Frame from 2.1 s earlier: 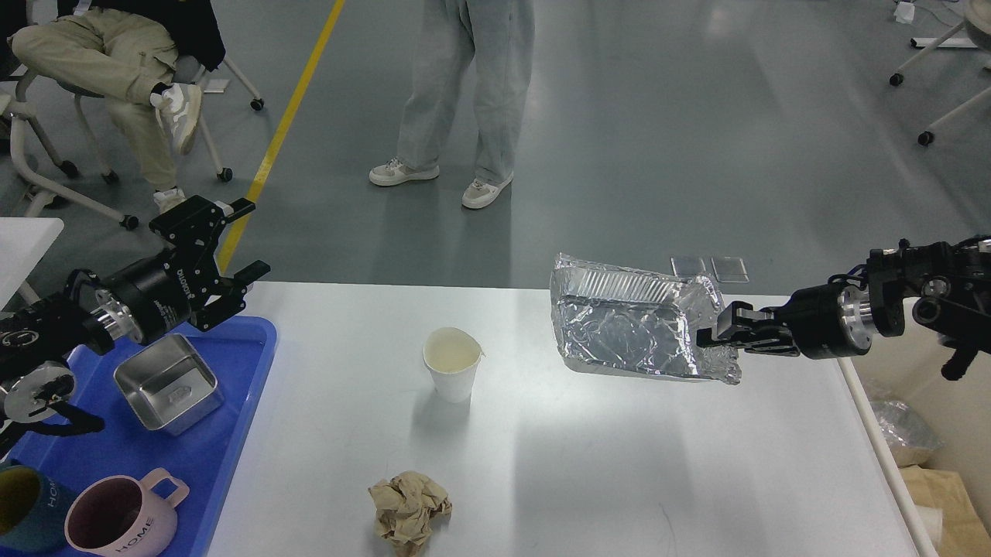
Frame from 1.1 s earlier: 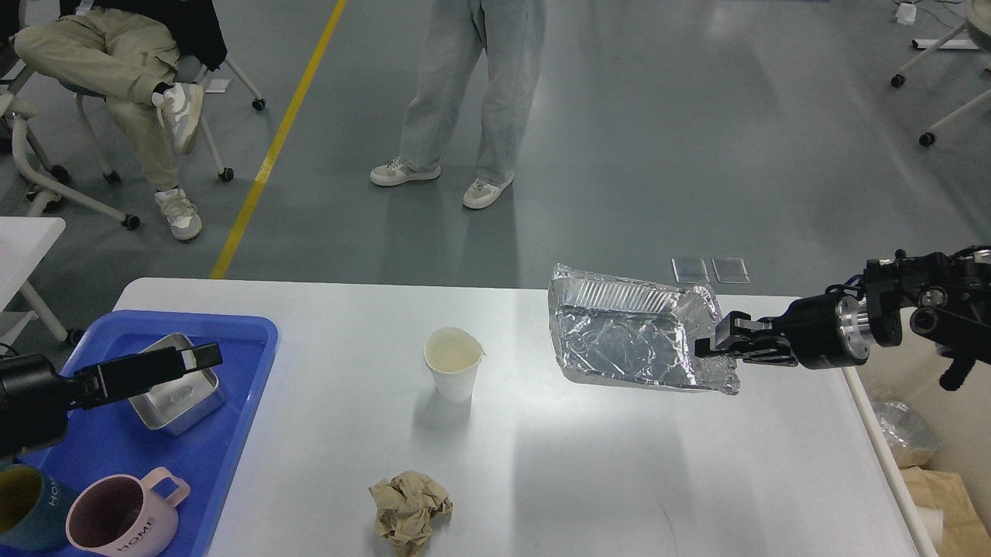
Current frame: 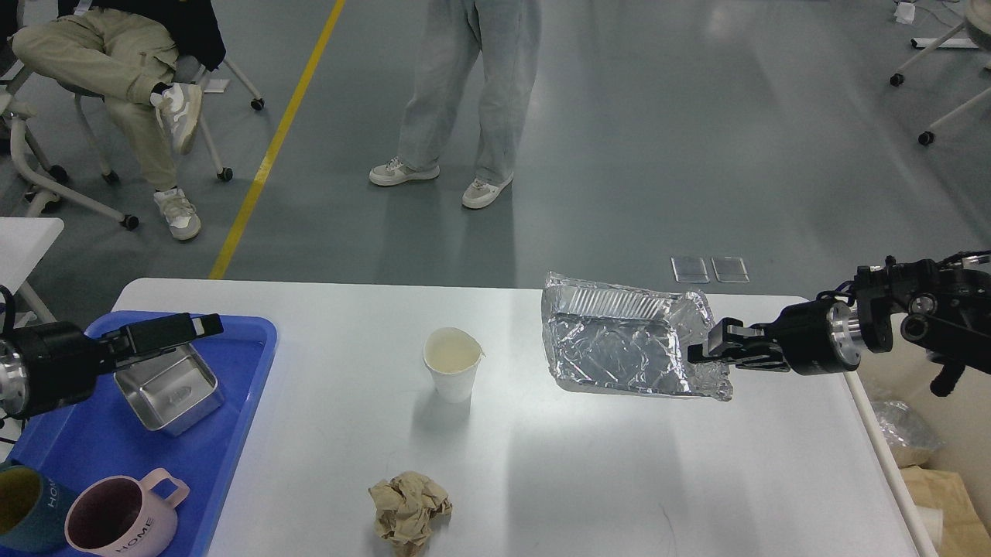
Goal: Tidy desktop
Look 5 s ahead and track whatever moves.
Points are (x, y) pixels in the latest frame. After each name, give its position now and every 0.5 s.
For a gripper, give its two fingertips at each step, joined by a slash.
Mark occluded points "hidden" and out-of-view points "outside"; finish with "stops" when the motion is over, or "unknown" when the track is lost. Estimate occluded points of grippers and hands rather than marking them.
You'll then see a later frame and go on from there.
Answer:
aluminum foil tray: (632, 339) (631, 345) (630, 350) (632, 351) (635, 354) (637, 356) (639, 357) (638, 357) (636, 353) (632, 348) (625, 347)
white paper cup: (452, 364) (452, 364) (452, 364) (452, 364) (452, 364) (455, 367) (460, 371) (459, 367) (410, 335) (364, 267) (484, 200)
robot's left gripper: (222, 319)/(177, 338) (337, 304)/(297, 318) (420, 319)/(381, 319) (453, 330)/(418, 327) (448, 337)/(415, 333) (449, 347)/(427, 343) (448, 349)/(446, 348) (447, 348)/(447, 348) (389, 311)/(388, 311) (327, 236)/(326, 236) (434, 155)/(432, 154)
robot's right gripper: (682, 353)/(682, 353) (683, 362)/(683, 362) (681, 364)/(681, 364) (683, 368)/(683, 368) (685, 371)/(685, 371) (687, 371)/(687, 371) (689, 375)/(689, 375) (688, 373)/(688, 373) (686, 370)/(686, 370) (683, 365)/(683, 365) (677, 362)/(677, 362)

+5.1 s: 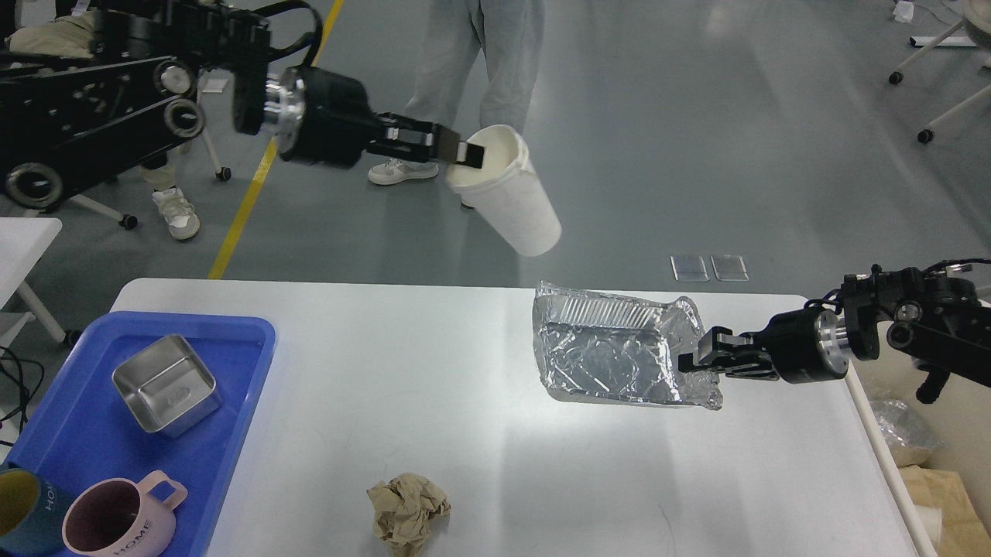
white paper cup: (505, 189) (655, 276) (646, 303) (646, 323) (666, 339) (667, 339) (668, 342) (668, 348) stops
robot's left gripper: (478, 153)/(476, 153) (642, 241)/(639, 240) (620, 271)/(615, 270) (639, 286)/(624, 284) (664, 281)/(624, 276) (673, 259)/(623, 257) (627, 202)/(575, 207) (404, 235)/(359, 225) (262, 300)/(216, 281) (186, 311)/(136, 295) (201, 323)/(153, 307)

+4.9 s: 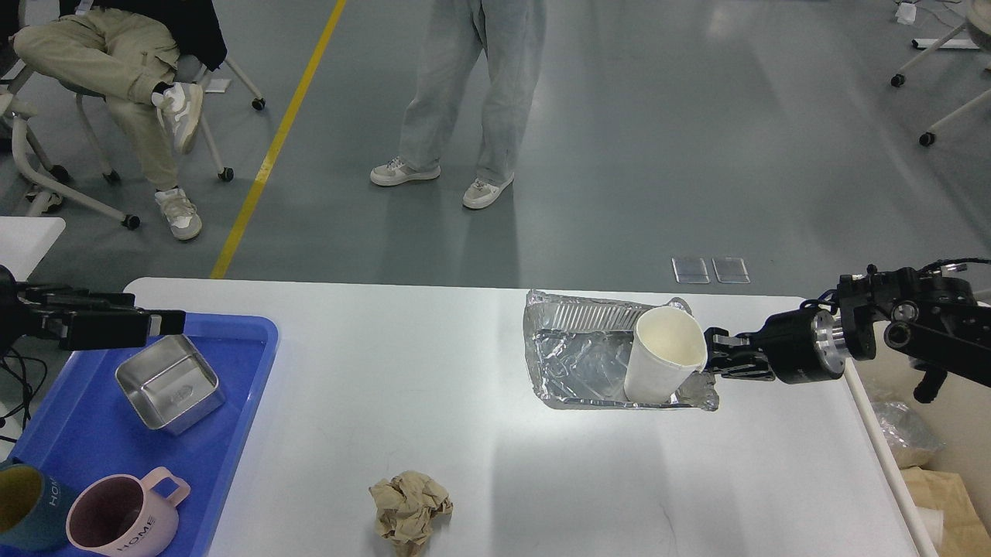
crumpled brown paper: (409, 511) (409, 511) (409, 511) (409, 511) (418, 516) (413, 523) (378, 459) (330, 366) (301, 267) (455, 258) (561, 284)
robot's left gripper: (190, 315)/(141, 299) (308, 444)/(271, 416) (386, 482)/(354, 448) (401, 506)/(372, 469) (434, 518)/(410, 486) (408, 514)/(408, 514) (406, 503)/(406, 503) (327, 415)/(327, 415) (290, 251)/(290, 251) (451, 235)/(450, 235) (557, 269)/(556, 269)

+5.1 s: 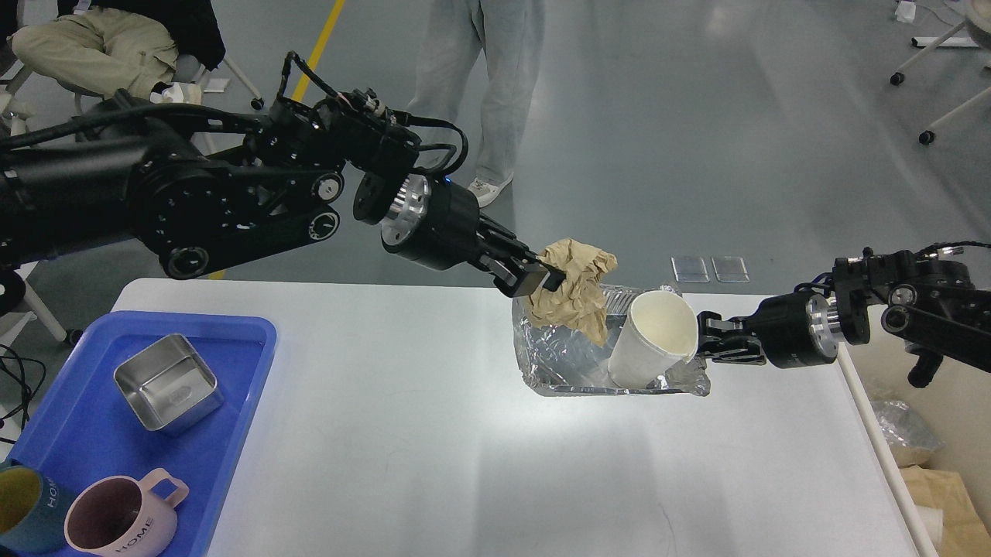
aluminum foil tray: (609, 340) (609, 334) (607, 343) (628, 337) (699, 332) (827, 323) (883, 347) (930, 373) (965, 407) (951, 470) (947, 510)
white paper cup: (653, 337) (655, 331) (658, 337) (677, 334) (747, 336) (879, 333) (925, 364) (959, 396) (981, 426) (960, 442) hidden
crumpled brown paper: (571, 289) (581, 317) (576, 354) (597, 339) (668, 330) (797, 310) (861, 331) (916, 356) (952, 386) (920, 425) hidden
robot's left gripper: (564, 277)/(564, 276) (577, 311)/(560, 293) (594, 300)/(553, 271) (613, 264)/(567, 241) (557, 145)/(512, 147) (422, 70)/(392, 101) (325, 48)/(308, 90) (246, 48)/(244, 98) (212, 59)/(220, 112) (171, 62)/(195, 120) (127, 39)/(176, 100)
robot's right gripper: (658, 347)/(658, 347) (658, 342)/(658, 342) (664, 340)/(664, 340) (679, 339)/(679, 339) (755, 350)/(755, 350) (889, 355)/(889, 355) (982, 402)/(982, 402) outside outside outside outside

